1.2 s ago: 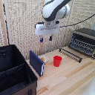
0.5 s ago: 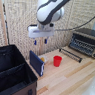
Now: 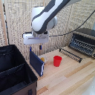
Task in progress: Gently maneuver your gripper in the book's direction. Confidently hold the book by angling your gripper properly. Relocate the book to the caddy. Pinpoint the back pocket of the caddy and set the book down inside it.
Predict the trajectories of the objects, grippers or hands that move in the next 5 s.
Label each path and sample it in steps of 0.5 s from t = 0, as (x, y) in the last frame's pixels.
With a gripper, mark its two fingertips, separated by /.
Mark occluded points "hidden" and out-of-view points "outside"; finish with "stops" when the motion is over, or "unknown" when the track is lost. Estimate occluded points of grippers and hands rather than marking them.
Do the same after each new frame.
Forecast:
dark blue book: (36, 63) (36, 63) (36, 63) (36, 63) (35, 63) (32, 57) (32, 48) (33, 39) (34, 32) (33, 29) (29, 31)
gripper: (40, 49)/(32, 50) (39, 53)/(31, 55) (39, 58)/(31, 61) (38, 59)/(33, 61) (36, 59)/(34, 60) (32, 53)/(30, 54) (32, 45)/(29, 45) (33, 35)/(30, 35) (35, 26)/(33, 26) (36, 23)/(33, 23) (32, 26)/(29, 26)

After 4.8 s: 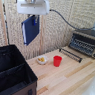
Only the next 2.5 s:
dark blue book: (31, 29) (26, 33) (18, 38) (8, 44) (2, 45) (3, 48)
gripper: (34, 25)/(31, 24) (29, 29)/(26, 28) (21, 33)/(19, 32) (10, 38)/(8, 37) (2, 40)/outside (5, 44)/(3, 43)

